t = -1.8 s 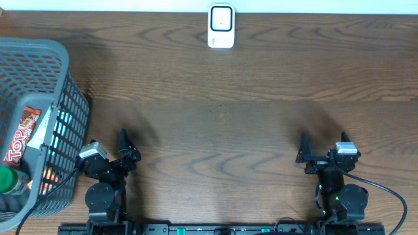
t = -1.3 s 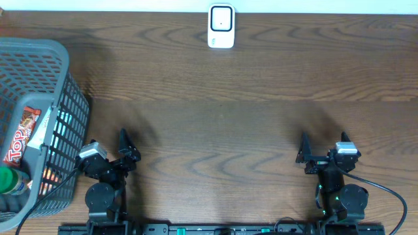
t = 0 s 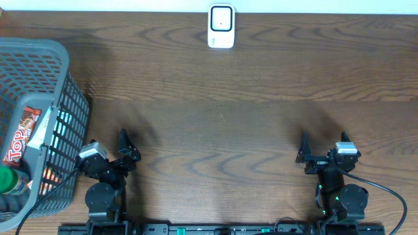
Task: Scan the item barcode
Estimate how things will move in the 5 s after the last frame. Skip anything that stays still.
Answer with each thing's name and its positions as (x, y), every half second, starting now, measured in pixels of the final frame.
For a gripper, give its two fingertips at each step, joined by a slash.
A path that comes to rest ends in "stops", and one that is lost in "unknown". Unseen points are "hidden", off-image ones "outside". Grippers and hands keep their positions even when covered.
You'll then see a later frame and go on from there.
robot's left gripper: (94, 141)/(121, 130) (94, 141)/(121, 130) (94, 141)/(121, 130) (94, 141)/(121, 130) (94, 141)/(121, 130) (109, 138)/(137, 132) (113, 125)/(143, 122) (128, 102)/(158, 110) (24, 123)/(65, 100) outside outside

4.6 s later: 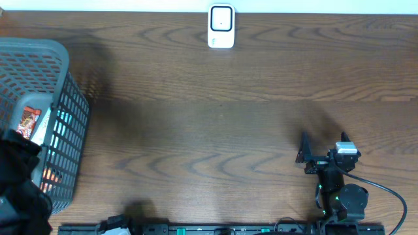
robot's left gripper: outside outside outside outside/(4, 153) outside outside/(1, 166) outside/(9, 167) (0, 191)/(15, 162) (2, 194)/(20, 165) (7, 182)/(33, 163) outside/(30, 169)

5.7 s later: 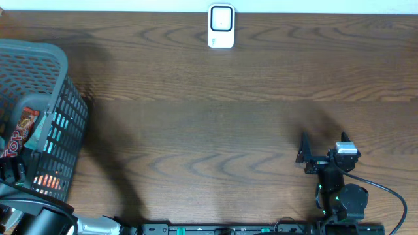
small jar with green lid: (15, 179) (15, 179) hidden hidden (3, 136) (1, 119) (3, 74) (84, 63) (156, 57) (193, 69) (226, 80)
robot's left gripper: outside/(28, 172) outside/(25, 165) (14, 176)/(36, 171) (13, 163)/(34, 159) outside/(12, 112) outside outside/(23, 61) (79, 31)/(106, 43) (155, 36)/(177, 51) (203, 47)/(220, 59) (230, 55)/(247, 64)

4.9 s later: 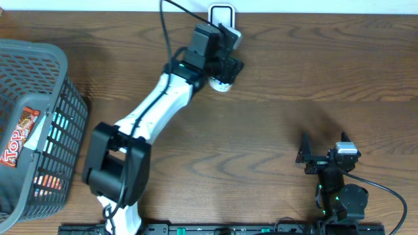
small jar with green lid: (223, 78) (241, 84) (247, 92) (250, 97) (247, 94) stops
robot's left gripper: (225, 54)/(242, 63) (240, 60)/(258, 68) (244, 71)/(262, 77) (250, 77)/(268, 84) (247, 70)/(267, 78) (246, 65)/(271, 74) (221, 25)/(256, 46) outside/(20, 58) (11, 146)/(24, 108) (26, 141)/(42, 110) (38, 160)/(51, 130)

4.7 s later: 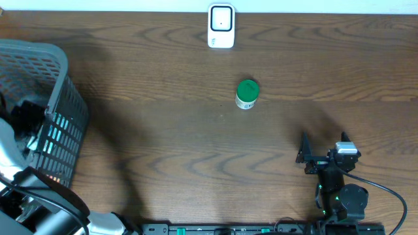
pale teal wipes packet: (46, 131) (48, 131) (51, 127) (40, 110) (7, 82) (67, 67) (108, 95) (134, 101) (158, 115) (171, 127) (185, 140)
robot's left gripper: (28, 148)/(43, 118) (45, 161)/(57, 132) (41, 153)/(53, 126) (62, 132)/(62, 131) outside (65, 94)/(66, 92) (95, 116)/(97, 115) (133, 105)/(135, 105) (166, 116)/(169, 117) (182, 124)/(183, 125) (159, 114)/(183, 116)

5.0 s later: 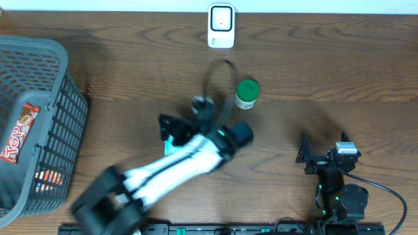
small orange and white pack: (48, 180) hidden (48, 180) (48, 180) (48, 180) hidden hidden hidden (31, 114) (56, 54) (257, 154)
robot's left gripper: (159, 114)/(183, 116) outside/(22, 85) outside/(17, 116) (4, 161)/(32, 131) (21, 177)/(54, 155) (30, 182)/(63, 163) (32, 185)/(64, 168) (39, 180)/(58, 169) (6, 108)/(19, 94) (44, 53)/(58, 42) (159, 74)/(176, 75)

